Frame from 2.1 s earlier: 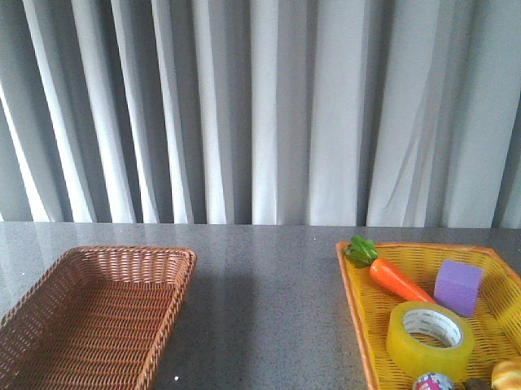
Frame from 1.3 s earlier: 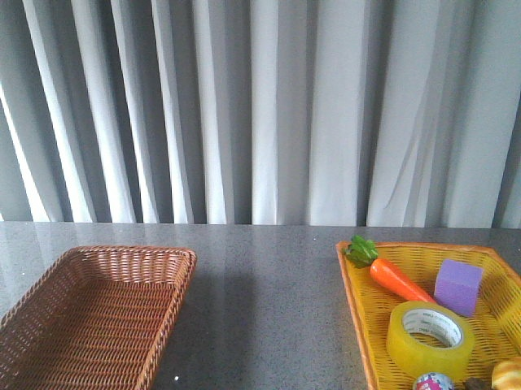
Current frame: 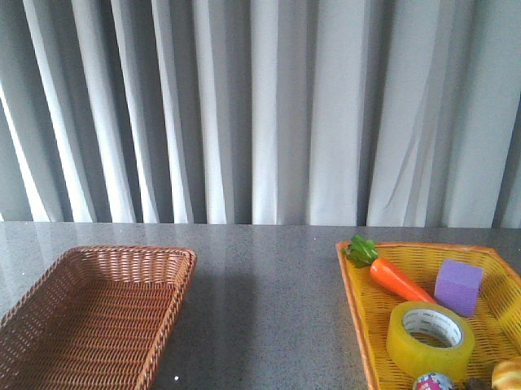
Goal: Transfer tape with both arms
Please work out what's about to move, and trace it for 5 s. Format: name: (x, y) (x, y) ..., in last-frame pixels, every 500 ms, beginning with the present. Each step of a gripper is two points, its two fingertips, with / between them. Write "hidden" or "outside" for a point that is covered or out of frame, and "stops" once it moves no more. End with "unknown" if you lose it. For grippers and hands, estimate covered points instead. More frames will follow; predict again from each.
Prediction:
yellow tape roll: (430, 341) (430, 341) (430, 341) (430, 341) (429, 340) (429, 339) (397, 316) (321, 264) (288, 306) (269, 353) (269, 353)
robot's left gripper: outside outside outside/(37, 217) outside/(36, 267) outside/(37, 274) outside/(37, 275) outside/(36, 277) outside/(36, 277) outside/(36, 279) outside/(36, 279) (5, 280)/(52, 275)
robot's right gripper: outside outside (499, 238)/outside (451, 284)/(501, 283) (446, 330)/(490, 329) (447, 338)/(474, 337) (456, 302)/(470, 302) (352, 226)/(364, 224) (289, 337)/(300, 331) (274, 318)/(295, 308) (400, 168)/(444, 160)

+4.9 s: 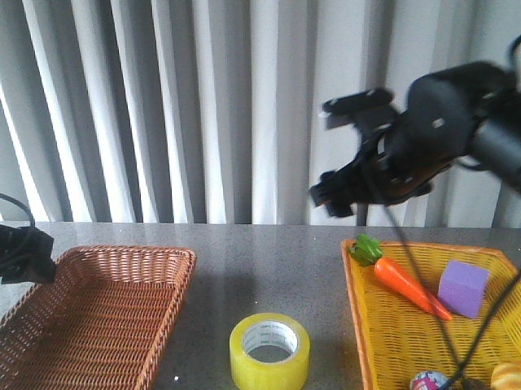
yellow tape roll: (269, 353) (269, 353) (269, 353) (269, 353) (269, 353) (273, 344) (196, 169) (97, 231) (95, 289) (101, 322) (103, 328)
robot's left gripper: outside/(42, 277) (61, 264)/(101, 262) (201, 212)/(237, 221) (227, 313)/(261, 324) (239, 349)/(266, 353) (248, 335)/(260, 337) (161, 156)/(175, 160) (36, 214)/(52, 216) (73, 312)/(85, 312) (67, 326)/(93, 327) (39, 241)/(81, 238)
robot's right gripper: (331, 212)/(371, 201) outside outside outside stops

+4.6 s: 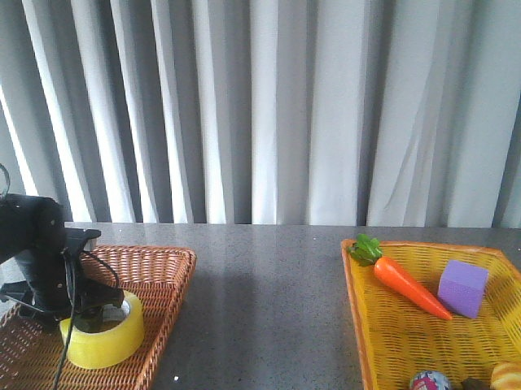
robot's left gripper: (64, 327)/(96, 328) (24, 206)/(67, 203) outside outside outside outside outside stops

